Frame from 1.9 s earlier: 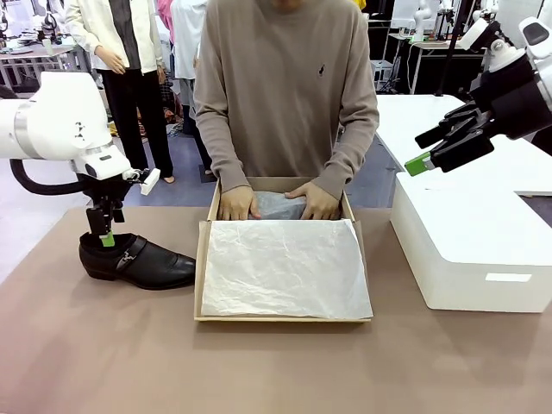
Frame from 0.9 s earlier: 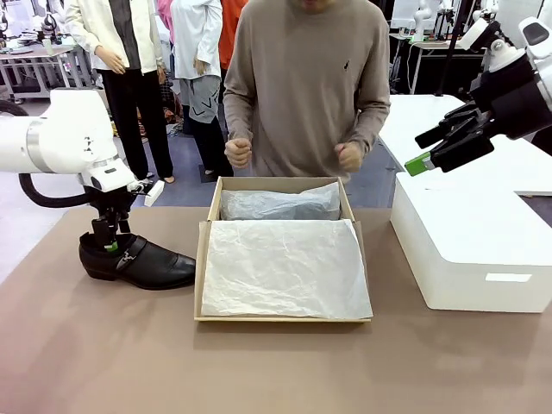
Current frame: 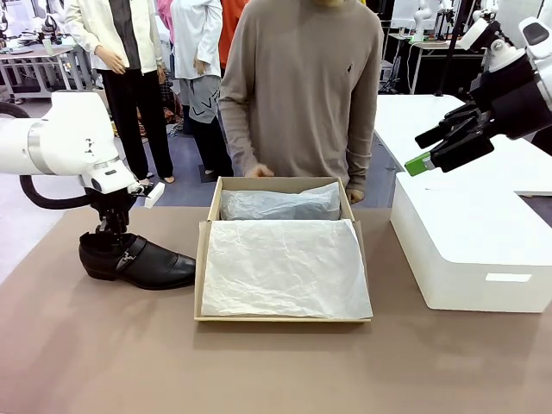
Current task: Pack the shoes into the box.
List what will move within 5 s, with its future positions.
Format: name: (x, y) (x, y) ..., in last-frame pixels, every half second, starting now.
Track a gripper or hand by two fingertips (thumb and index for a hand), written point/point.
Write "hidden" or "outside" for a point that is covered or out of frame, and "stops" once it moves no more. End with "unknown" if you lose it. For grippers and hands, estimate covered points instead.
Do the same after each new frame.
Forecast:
black leather shoe: (135, 262) (135, 262) (131, 245) (124, 216) (123, 196) (133, 189) (143, 181) (162, 175) (184, 170) (196, 167) (215, 165)
robot's left gripper: (120, 251)/(125, 244) (122, 249)/(123, 248) (114, 235)/(115, 234) (98, 203)/(98, 202) (100, 190)/(100, 189) (102, 190)/(102, 190) (115, 181)/(114, 181) (155, 170)/(153, 170) (180, 164)/(179, 164) (178, 166)/(176, 166) (197, 162)/(195, 162)

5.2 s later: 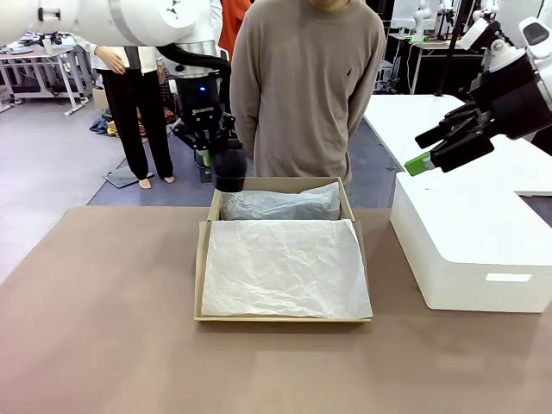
black leather shoe: (227, 165) (245, 165) (247, 167) (247, 167) (257, 165) (269, 176) (269, 176) (275, 180) (281, 186) (281, 192) (280, 199)
robot's left gripper: (211, 163)/(210, 163) (241, 165)/(240, 165) (242, 166)/(241, 167) (246, 167)/(245, 168) (270, 167)/(269, 168) (288, 179)/(287, 180) (287, 179)/(287, 180) (295, 184)/(295, 185) (305, 189)/(305, 190) (303, 195)/(303, 196) (303, 203)/(303, 203)

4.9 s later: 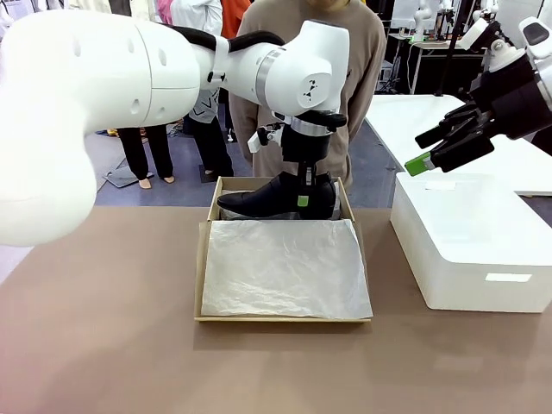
black leather shoe: (279, 198) (282, 204) (285, 210) (285, 217) (285, 225) (285, 229) stops
white tissue paper: (285, 268) (285, 268) (285, 268) (287, 262) (288, 255) stops
hand on the right: outside outside outside outside outside outside outside outside (348, 195)/(352, 204) (310, 166)/(315, 174) (300, 216)/(304, 224)
robot's left gripper: (303, 201)/(303, 202) (305, 207)/(305, 207) (308, 213)/(308, 214) (309, 214)/(309, 217) (308, 192)/(309, 206) (306, 175)/(307, 195) (307, 177)/(308, 197) (307, 177)/(308, 197) (291, 160)/(280, 178) (263, 146)/(229, 156) (256, 145)/(217, 153)

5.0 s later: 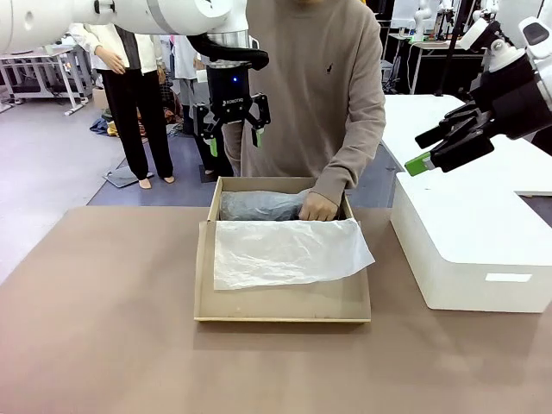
black leather shoe: (285, 229) (282, 215) (279, 201) (278, 199) (279, 215) (279, 223) (279, 223) hidden hidden hidden hidden
white tissue paper: (289, 251) (289, 251) (289, 251) (289, 251) (289, 251) (286, 249) (280, 244) (282, 201) (283, 197) (282, 202) (282, 208)
hand on the left: outside outside outside outside outside (254, 175)/(248, 182) (239, 232)/(227, 235) (228, 184)/(233, 191) (234, 177)/(238, 185) (245, 181)/(244, 189) (256, 185)/(249, 192)
hand on the right: (300, 216)/(304, 224) (296, 201)/(300, 209) (293, 186)/(296, 193) (289, 188)/(292, 196) (290, 210)/(292, 221) (310, 218)/(313, 229) (346, 219)/(349, 229) (335, 171)/(336, 181) (321, 166)/(325, 178) (307, 172)/(314, 185) (292, 177)/(303, 193)
robot's left gripper: (256, 145)/(217, 153) (257, 147)/(217, 154) (235, 139)/(193, 140) (190, 137)/(163, 131) (158, 146)/(153, 135) (159, 146)/(154, 135) (157, 145)/(154, 134) (136, 146)/(148, 138) (138, 149)/(152, 141) (145, 149)/(148, 146) (146, 147)/(146, 147)

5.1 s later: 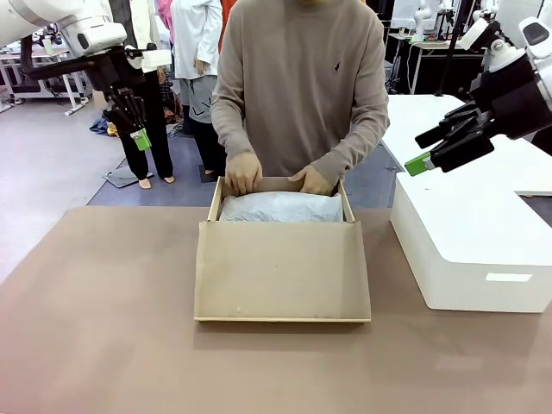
hand on the left: (258, 185)/(250, 192) (279, 147)/(271, 156) (299, 109)/(292, 120) outside outside outside outside outside outside outside outside
hand on the right: (289, 179)/(301, 194) (303, 99)/(313, 106) (317, 19)/(325, 18) outside outside outside outside outside outside outside outside
robot's left gripper: (147, 147)/(147, 147) (149, 148)/(149, 148) (163, 174)/(163, 174) (167, 201)/(167, 201) (169, 203)/(169, 203) (172, 205)/(172, 205) (179, 225)/(179, 225) (187, 236)/(187, 236) (187, 236)/(187, 236) (191, 242)/(191, 242) (201, 249)/(201, 249)

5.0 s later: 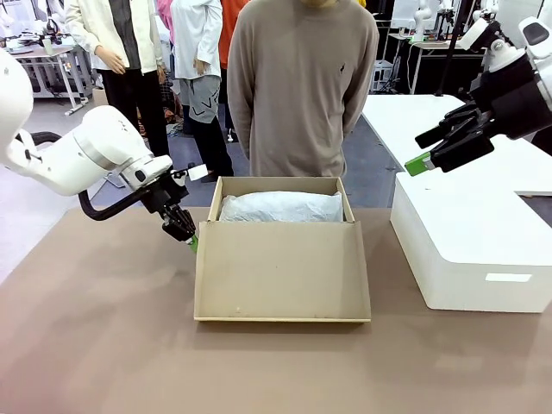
cardboard shoe box with hinged lid: (282, 252) (282, 252) (283, 251) (287, 248) (292, 245) (294, 233) (294, 221) (291, 219) (288, 219) stops
robot's left gripper: (201, 249)/(201, 249) (207, 257)/(207, 257) (212, 260)/(212, 260) (213, 263)/(213, 263) (220, 255)/(220, 255) (222, 242)/(222, 242) (222, 228)/(222, 228) (222, 213)/(222, 213) (224, 207)/(224, 207) (220, 197)/(220, 197) (219, 198)/(219, 198)

